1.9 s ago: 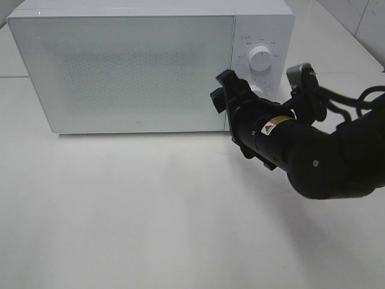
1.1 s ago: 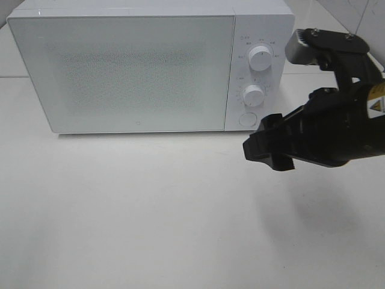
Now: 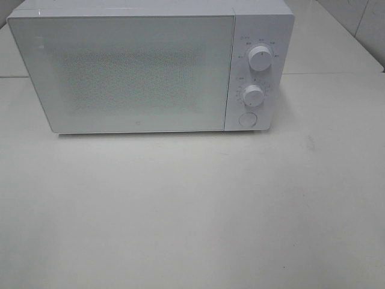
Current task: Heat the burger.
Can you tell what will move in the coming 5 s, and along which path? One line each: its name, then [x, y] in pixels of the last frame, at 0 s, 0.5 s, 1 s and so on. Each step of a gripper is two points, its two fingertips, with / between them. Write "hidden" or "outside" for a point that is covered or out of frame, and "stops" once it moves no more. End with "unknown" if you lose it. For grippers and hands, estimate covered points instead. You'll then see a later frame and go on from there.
black robot gripper: outside outside outside outside outside outside outside [350, 66]/[379, 71] [318, 95]/[365, 92] [279, 128]/[319, 134] [250, 129]/[283, 135]

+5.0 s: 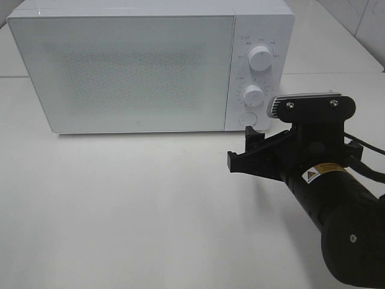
white microwave door: [126, 75] [126, 75] [126, 75] [126, 75] [126, 75] [126, 75] [126, 75] [126, 75] [126, 75] [126, 75] [116, 92]
black robot gripper: [250, 129]/[283, 135] [265, 131]/[282, 131] [271, 136]/[278, 141] [267, 134]/[270, 140] [259, 129]/[261, 133] [252, 123]/[254, 127] [249, 119]/[250, 123] stops

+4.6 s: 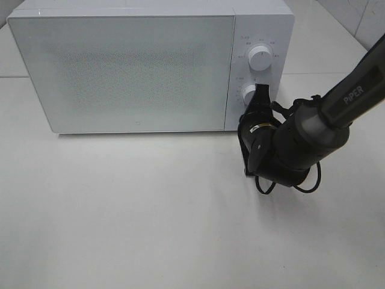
white microwave door: [126, 75] [114, 96] [101, 117] [59, 141] [51, 146] stops
black robot gripper: [247, 118]/[248, 122] [246, 118]/[248, 121] [245, 117]/[247, 121] [245, 117]/[247, 121] [246, 113]/[248, 118] [238, 112]/[241, 117] [237, 118]/[241, 125] [241, 128]/[245, 139] [244, 135]/[248, 150] [241, 131]/[247, 148] [230, 127]/[237, 147]

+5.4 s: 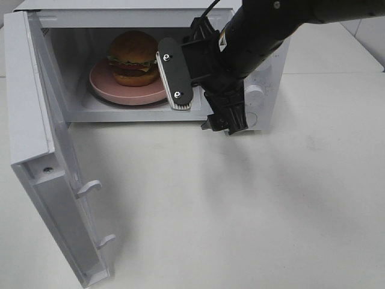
pink plate: [137, 79] [137, 79] [137, 79] [137, 79] [138, 80] [140, 83] [142, 86] [144, 91] [147, 99] [158, 114] [174, 124]
burger: [135, 58] [135, 58] [135, 58] [135, 58] [136, 60] [138, 62] [139, 65] [142, 70] [144, 76] [153, 90] [167, 96]
black robot gripper: [200, 107]/[203, 126] [178, 99]/[181, 120] [162, 94]/[164, 115] [153, 94]/[155, 110] [152, 97]/[152, 108] [152, 101]/[153, 110] [153, 105]/[153, 111] [156, 112]/[156, 118] [162, 122]/[162, 128] [176, 140]/[176, 148] [195, 157]/[195, 166]

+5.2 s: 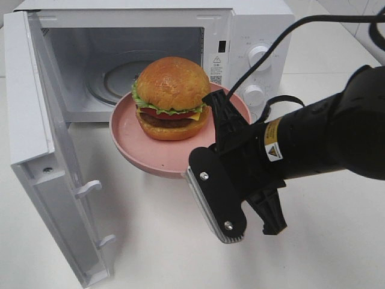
pink plate: [180, 128] [216, 150] [251, 162] [309, 157] [370, 151] hidden hidden hidden hidden [383, 208] [383, 208]
burger: [172, 99] [206, 117] [242, 125] [303, 120] [370, 121] hidden hidden hidden hidden hidden hidden
black robot gripper: [202, 164]/[203, 173] [239, 194]/[245, 206] [276, 211]/[284, 225] [323, 206]/[329, 221] outside outside outside outside outside [366, 220]/[360, 234] [345, 204]/[338, 217]

